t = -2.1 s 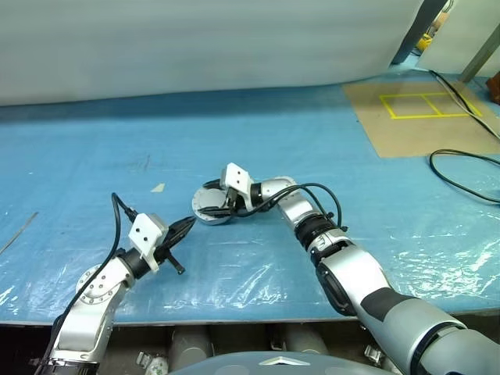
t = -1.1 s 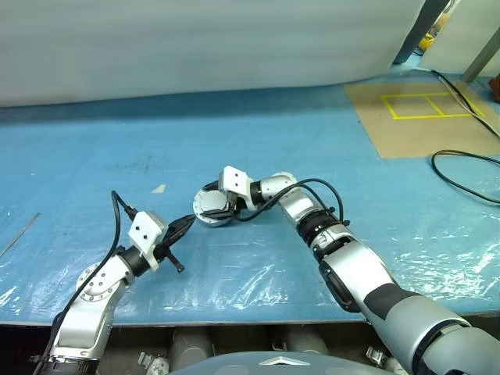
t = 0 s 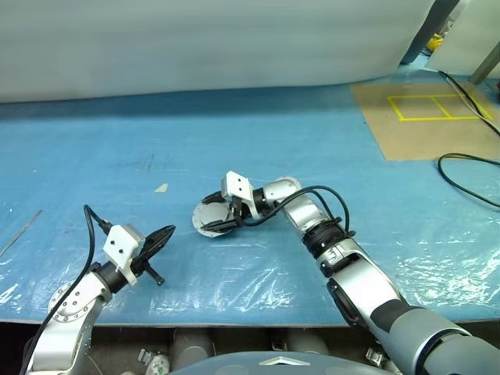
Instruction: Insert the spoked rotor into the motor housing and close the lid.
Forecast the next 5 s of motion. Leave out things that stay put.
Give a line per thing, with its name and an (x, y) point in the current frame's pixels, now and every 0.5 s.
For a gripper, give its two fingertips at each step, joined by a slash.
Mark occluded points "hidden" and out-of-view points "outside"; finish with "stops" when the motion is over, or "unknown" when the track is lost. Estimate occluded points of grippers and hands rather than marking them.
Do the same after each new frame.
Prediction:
silver motor housing with lid: (214, 217) (212, 216) (211, 215) (210, 213) (210, 212) (210, 211) (209, 213) (209, 214) (209, 213) (210, 212) (211, 207)
right gripper: (200, 228)/(202, 202) (199, 224)/(199, 197) (198, 221)/(198, 194) (197, 220)/(198, 193) (196, 218)/(198, 192) (197, 220)/(198, 193) (196, 222)/(196, 195) (196, 225)/(195, 198) (197, 224)/(195, 197) (198, 223)/(195, 196) (198, 216)/(198, 190)

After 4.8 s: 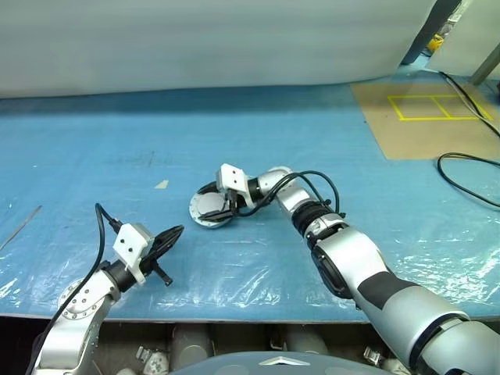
left gripper: (182, 226)/(184, 228) (184, 225)/(185, 227) (184, 225)/(186, 227) (185, 223)/(186, 225) (186, 220)/(187, 222) (186, 218)/(187, 220) (187, 218)/(189, 220) (189, 216)/(190, 218) stops

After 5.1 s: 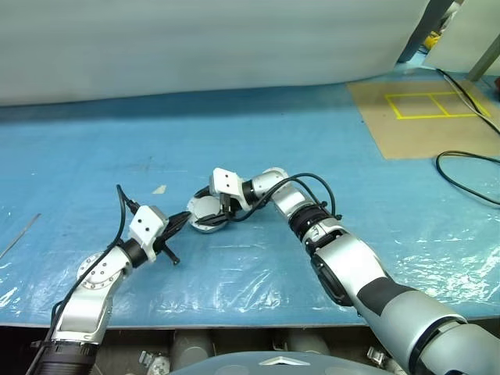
silver motor housing with lid: (208, 213) (210, 212) (211, 211) (211, 211) (210, 212) (208, 213) (207, 213) (203, 208) (202, 179) (198, 164) (192, 157)
left gripper: (190, 212)/(191, 214) (195, 209)/(196, 212) (196, 209)/(197, 211) (196, 210)/(197, 212) (194, 214)/(197, 216) (193, 217)/(196, 220) (191, 215)/(194, 217) (185, 207)/(188, 210) (159, 190)/(160, 195) (163, 173)/(162, 182) (180, 156)/(176, 172)
right gripper: (195, 222)/(195, 196) (197, 222)/(197, 196) (200, 223)/(201, 194) (206, 220)/(208, 195) (211, 213)/(213, 203) (215, 205)/(219, 211) (216, 202)/(219, 212) (211, 197)/(215, 206) (216, 171)/(217, 182) (215, 158)/(214, 169) (210, 151)/(210, 162)

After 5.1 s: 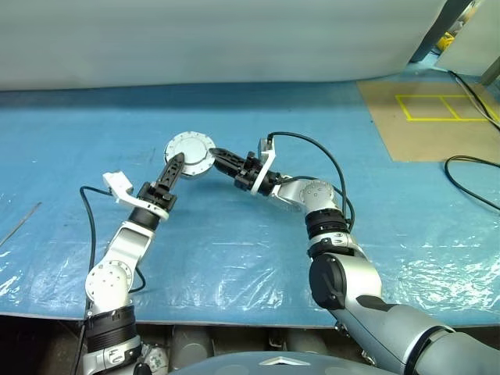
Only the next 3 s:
silver motor housing with lid: (191, 155) (183, 159) (169, 159) (138, 169) (111, 176) (103, 179) (93, 182)
left gripper: (183, 153)/(179, 170) (189, 146)/(184, 161) (175, 143)/(172, 158) (140, 154)/(143, 166) (118, 158)/(111, 169) (120, 160)/(97, 168) (160, 163)/(129, 160)
right gripper: (209, 150)/(209, 161) (202, 154)/(203, 164) (201, 140)/(204, 147) (201, 147)/(205, 152) (206, 166)/(213, 164) (221, 180)/(232, 169) (233, 187)/(248, 170)

